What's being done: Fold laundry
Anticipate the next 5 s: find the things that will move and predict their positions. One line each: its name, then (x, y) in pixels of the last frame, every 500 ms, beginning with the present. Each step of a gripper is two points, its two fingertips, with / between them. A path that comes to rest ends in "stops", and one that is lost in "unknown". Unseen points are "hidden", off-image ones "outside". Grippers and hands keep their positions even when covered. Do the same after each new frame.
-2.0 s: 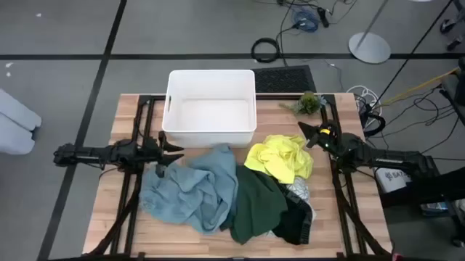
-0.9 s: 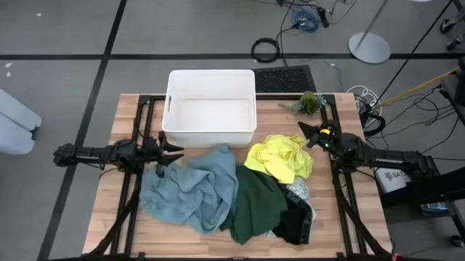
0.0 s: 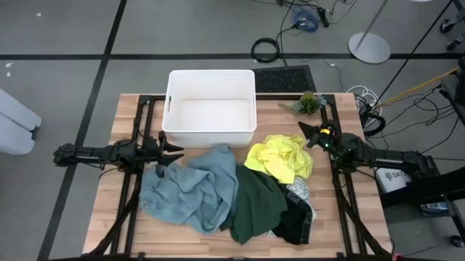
robot's left gripper: (185, 149)/(185, 155) (185, 149)/(185, 155) (185, 149)/(185, 155) (185, 149)/(185, 155) (185, 149)/(185, 155) (185, 149)/(185, 155) (185, 149)/(185, 155) (184, 144)/(184, 149) (183, 141)/(183, 146) (181, 139)/(182, 145) (178, 132)/(179, 138)

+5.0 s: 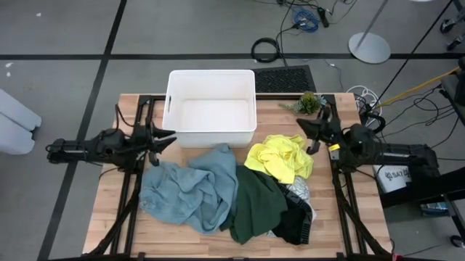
light blue jeans: (193, 190) (193, 190) (193, 190) (193, 190) (194, 190) (194, 190) (204, 189) (222, 192) stops
yellow shirt: (280, 158) (280, 158) (280, 158) (280, 158) (280, 158) (280, 158) (282, 158) (297, 155) stops
dark green shirt: (256, 204) (256, 204) (256, 204) (256, 204) (256, 204) (256, 204) (258, 204) (283, 212) stops
black boxer briefs: (294, 217) (294, 217) (294, 217) (294, 217) (294, 217) (294, 217) (294, 217) (318, 223) stops
grey-white patterned cloth: (298, 197) (298, 197) (298, 197) (298, 197) (298, 197) (298, 197) (298, 197) (321, 200) stops
robot's left gripper: (178, 132)/(179, 138) (197, 143)/(197, 150) (202, 156)/(201, 164) (189, 165)/(189, 173) (190, 168)/(190, 175) (191, 169)/(191, 176) (192, 169)/(191, 176) (191, 185)/(191, 192) (201, 182)/(201, 188) (203, 183)/(203, 188) (204, 182)/(204, 182)
robot's right gripper: (294, 121)/(294, 121) (257, 143)/(257, 141) (222, 177)/(221, 168) (202, 187)/(201, 178) (201, 181)/(199, 173) (204, 177)/(203, 177) (238, 181)/(238, 181) (258, 189)/(258, 189) stops

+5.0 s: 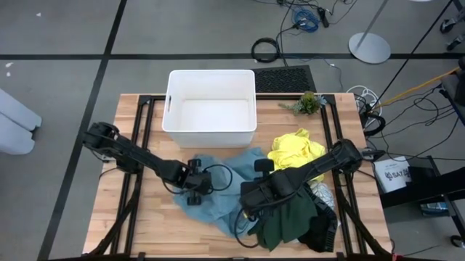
light blue jeans: (222, 191) (223, 190) (224, 192) (225, 196) (226, 200) (227, 201) (227, 201) (224, 198) (233, 192) (236, 190) (237, 190)
robot's left gripper: (204, 182)/(204, 182) (201, 175)/(201, 175) (194, 197)/(194, 197) (190, 215)/(190, 215) (194, 217)/(194, 217) (194, 217)/(194, 217) (196, 213)/(196, 214) (191, 205)/(190, 209) (184, 192)/(183, 196) (186, 189)/(187, 192) (191, 185)/(191, 188)
robot's right gripper: (257, 188)/(257, 187) (249, 175)/(249, 175) (251, 162)/(251, 161) (205, 193)/(205, 189) (202, 189)/(205, 175) (202, 199)/(207, 184) (205, 196)/(206, 195) (213, 189)/(213, 189) (248, 192)/(248, 192) (258, 191)/(258, 191) (260, 190)/(260, 190)

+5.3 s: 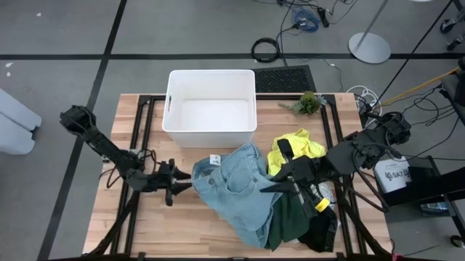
light blue jeans: (238, 190) (242, 193) (241, 194) (239, 194) (232, 174) (223, 140) (214, 107) (256, 122) (275, 135) (271, 138) (270, 148)
robot's left gripper: (195, 177)/(195, 185) (205, 170)/(205, 182) (215, 196)/(208, 206) (190, 204)/(190, 204) (146, 171)/(146, 172) (62, 109)/(62, 109) (23, 73)/(23, 73) (8, 25)/(8, 25) (188, 98)/(188, 98) (212, 141)/(212, 141) (223, 143)/(223, 146)
robot's right gripper: (261, 190)/(261, 190) (267, 198)/(267, 198) (269, 201)/(269, 201) (273, 181)/(273, 181) (287, 132)/(287, 132) (324, 76)/(324, 76) (367, 59)/(367, 59) (361, 48)/(361, 48) (296, 38)/(296, 38) (293, 56)/(293, 56) (282, 68)/(282, 68)

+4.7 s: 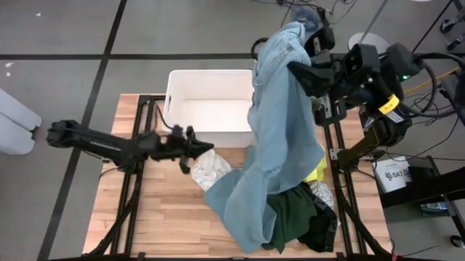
light blue jeans: (271, 145) (269, 151) (270, 155) (272, 157) (273, 160) (275, 162) (256, 149) (238, 135) (233, 126) (244, 128) (241, 145)
robot's left gripper: (213, 145)/(213, 145) (232, 144)/(232, 150) (249, 145)/(245, 157) (257, 147)/(252, 159) (264, 153)/(258, 165) (258, 169)/(251, 178) (204, 134)/(203, 136) (167, 25)/(167, 26) (180, 138)/(179, 139) (206, 106)/(206, 108) (191, 140)/(191, 141)
robot's right gripper: (288, 60)/(288, 60) (285, 77)/(285, 77) (298, 102)/(298, 102) (317, 118)/(317, 118) (320, 121)/(320, 121) (317, 123)/(317, 123) (320, 83)/(320, 83) (309, 9)/(309, 9) (285, 100)/(285, 100) (267, 104)/(267, 104) (274, 129)/(274, 129)

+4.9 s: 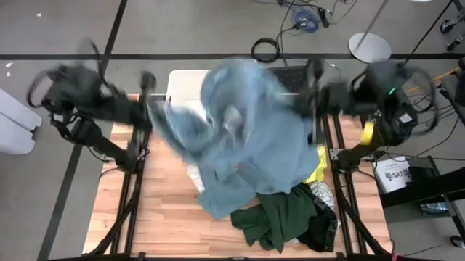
light blue jeans: (240, 140) (247, 167) (243, 170) (243, 171) (242, 175) (238, 180) (232, 184) stops
robot's left gripper: (187, 128)/(187, 130) (215, 146)/(214, 147) (215, 150)/(214, 151) (215, 149)/(215, 150) (218, 147)/(217, 149) (218, 153)/(217, 155) (214, 161)/(213, 163) (216, 162)/(215, 163) (214, 161)/(213, 162) (219, 163)/(218, 165) (224, 153)/(223, 155)
robot's right gripper: (273, 110)/(273, 110) (253, 125)/(253, 125) (227, 133)/(227, 133) (220, 136)/(218, 127) (219, 152)/(216, 142) (216, 168)/(211, 158) (203, 170)/(199, 160) (209, 167)/(204, 151) (210, 162)/(205, 144) (204, 180)/(196, 161) (202, 173)/(198, 165)

